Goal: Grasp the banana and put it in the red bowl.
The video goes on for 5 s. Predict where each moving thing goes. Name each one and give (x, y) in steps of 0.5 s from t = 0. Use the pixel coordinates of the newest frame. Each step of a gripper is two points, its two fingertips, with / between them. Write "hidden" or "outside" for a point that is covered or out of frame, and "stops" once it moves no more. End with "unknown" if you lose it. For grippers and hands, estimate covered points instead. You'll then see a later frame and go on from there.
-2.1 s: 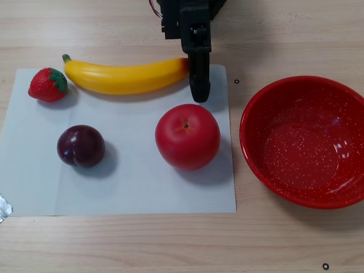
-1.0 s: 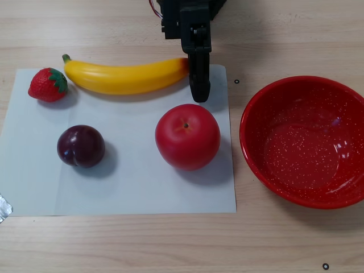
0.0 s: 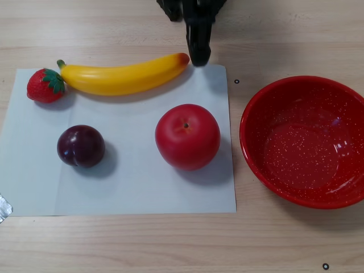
yellow banana: (123, 77) (123, 77) (123, 77) (123, 77) (123, 77) (123, 77) (123, 77) (125, 79) (121, 70) (111, 56) (126, 61)
red strawberry: (46, 86) (46, 86) (46, 86) (46, 86) (46, 86) (46, 86) (46, 86) (38, 91) (36, 96) (40, 95) (39, 94)
black gripper: (200, 64)/(198, 60) (186, 26)/(185, 23) (137, 34)/(138, 30) (129, 59)/(133, 34) (121, 84)/(128, 38) (122, 101)/(128, 47) (126, 115)/(129, 57) (125, 113)/(129, 65) (119, 100)/(124, 59) (110, 89)/(115, 45) (135, 94)/(130, 48)

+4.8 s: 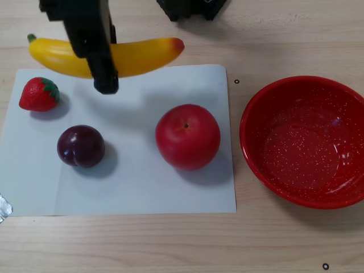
yellow banana: (106, 58) (156, 65) (237, 63) (293, 117) (313, 169) (314, 181) (304, 175) (293, 161) stops
black gripper: (107, 92)/(112, 47) (178, 98)/(158, 49) (272, 89)/(238, 47) (336, 135)/(295, 98) (348, 150)/(292, 113) (334, 126)/(287, 98) (308, 87)/(288, 76) (268, 38)/(263, 35) (216, 36)/(213, 32) (207, 91)/(206, 87) (206, 102)/(204, 98)

